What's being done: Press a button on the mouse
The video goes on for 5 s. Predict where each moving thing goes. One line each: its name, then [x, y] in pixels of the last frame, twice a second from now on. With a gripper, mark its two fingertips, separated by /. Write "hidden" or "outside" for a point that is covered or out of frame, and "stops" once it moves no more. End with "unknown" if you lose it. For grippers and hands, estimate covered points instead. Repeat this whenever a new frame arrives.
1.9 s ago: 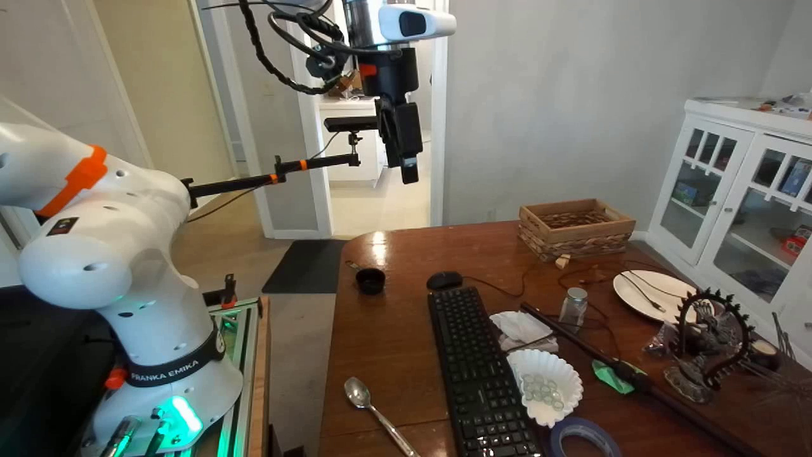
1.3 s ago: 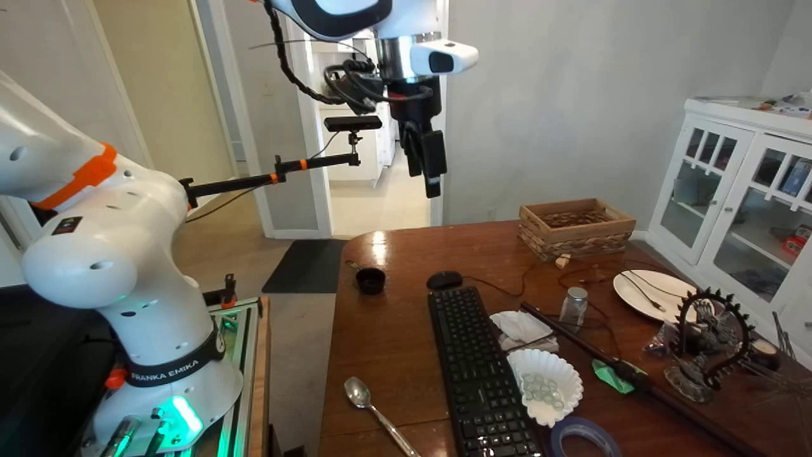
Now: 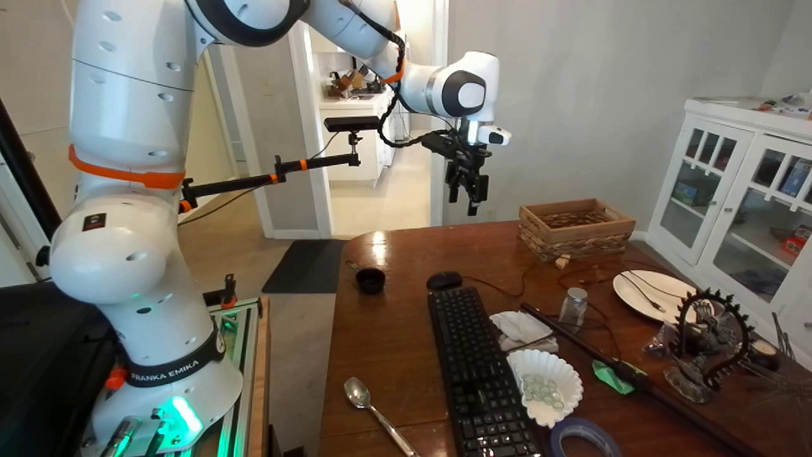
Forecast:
gripper: [473, 215]/[454, 204] [470, 222]/[455, 210] [472, 222]/[457, 206] [469, 232]/[455, 216] [455, 250]/[450, 243] [445, 257]/[445, 257] [447, 262]/[447, 262] [447, 268]/[446, 268] [451, 271]/[451, 271] stops

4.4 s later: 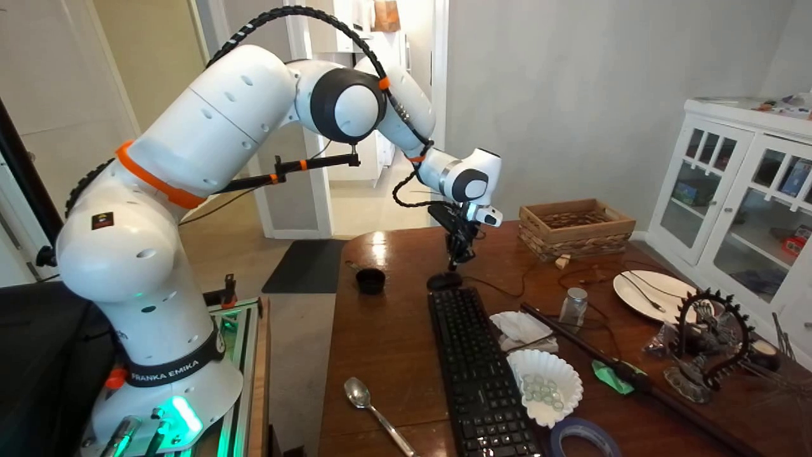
gripper: [453, 271]/[452, 271] [452, 271]/[452, 271] [453, 272]/[453, 272] [454, 272]/[454, 272] [456, 270]/[456, 270] [459, 265]/[459, 265] [454, 269]/[454, 269] [452, 271]/[452, 271] [451, 270]/[451, 270] [456, 253]/[455, 253] [465, 237]/[457, 230]

